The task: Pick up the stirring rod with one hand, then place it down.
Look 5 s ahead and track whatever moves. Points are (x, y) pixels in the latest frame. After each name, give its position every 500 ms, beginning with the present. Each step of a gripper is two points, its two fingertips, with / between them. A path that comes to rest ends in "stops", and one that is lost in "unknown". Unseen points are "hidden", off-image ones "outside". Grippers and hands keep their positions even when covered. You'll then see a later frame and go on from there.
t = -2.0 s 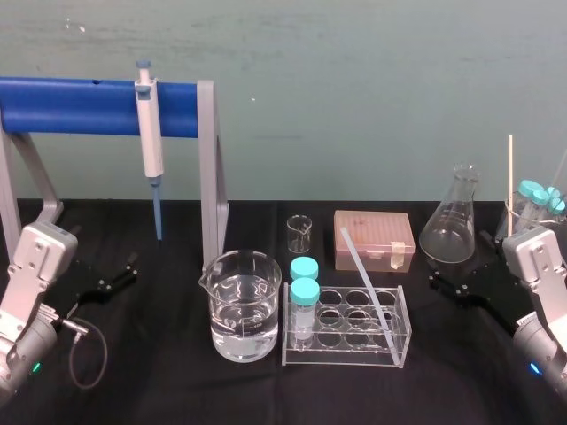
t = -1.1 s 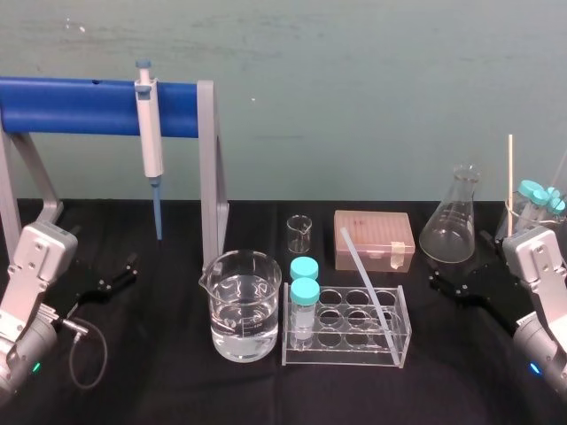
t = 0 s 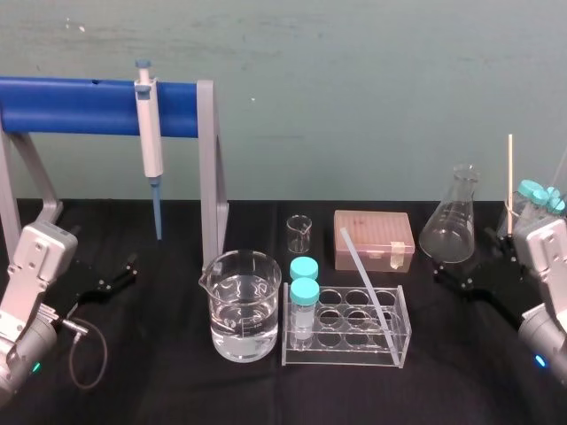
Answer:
white translucent stirring rod: (370, 297) (370, 297) (370, 297) (370, 297) (370, 297) (370, 297) (370, 297) (373, 290) (380, 270) (390, 255) (397, 223)
robot's right gripper: (433, 255)/(482, 232) (403, 208)/(446, 191) (344, 255)/(379, 227) (331, 275)/(364, 246) (330, 280)/(364, 252) (332, 276)/(360, 253) (341, 269)/(354, 259) (349, 266)/(352, 264) (364, 236)/(367, 233) (380, 225)/(383, 222) (397, 153)/(401, 150)

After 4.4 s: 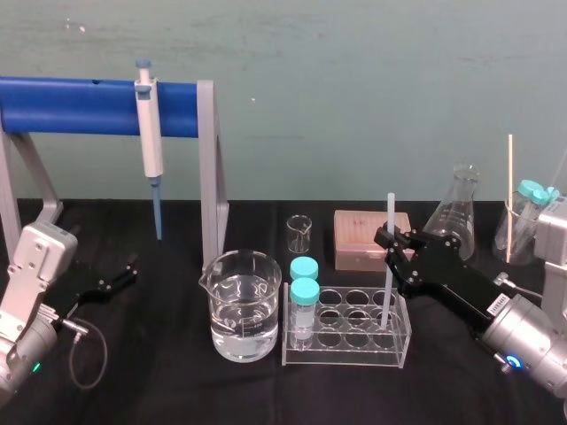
white translucent stirring rod: (389, 261) (396, 230) (403, 198) (408, 174) (408, 177) (407, 180) (406, 182) (405, 182) (404, 183) (401, 191) (396, 224)
robot's right gripper: (377, 231)/(381, 228) (395, 163)/(398, 160) (400, 140)/(404, 137) (398, 142)/(402, 139) (398, 145)/(402, 142) (397, 148)/(401, 145) (396, 149)/(400, 147) (394, 150)/(398, 147) (394, 152)/(398, 149) (391, 153)/(395, 150) (383, 200)/(386, 197)

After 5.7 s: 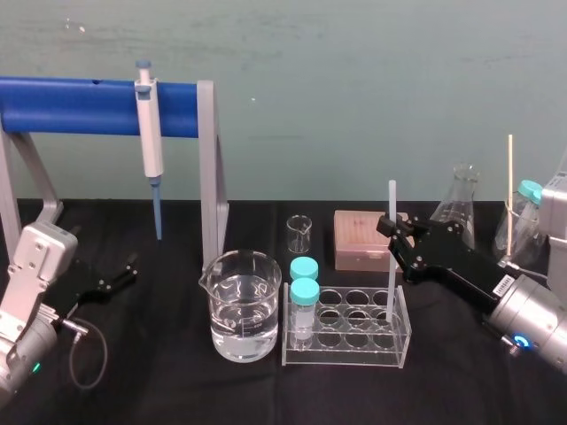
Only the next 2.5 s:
white translucent stirring rod: (392, 251) (388, 260) (384, 281) (383, 292) (373, 296) (373, 296)
robot's right gripper: (379, 220)/(382, 217) (376, 231)/(379, 228) (370, 252)/(373, 250) (368, 263)/(371, 261) (361, 265)/(373, 256) (361, 259)/(392, 237)

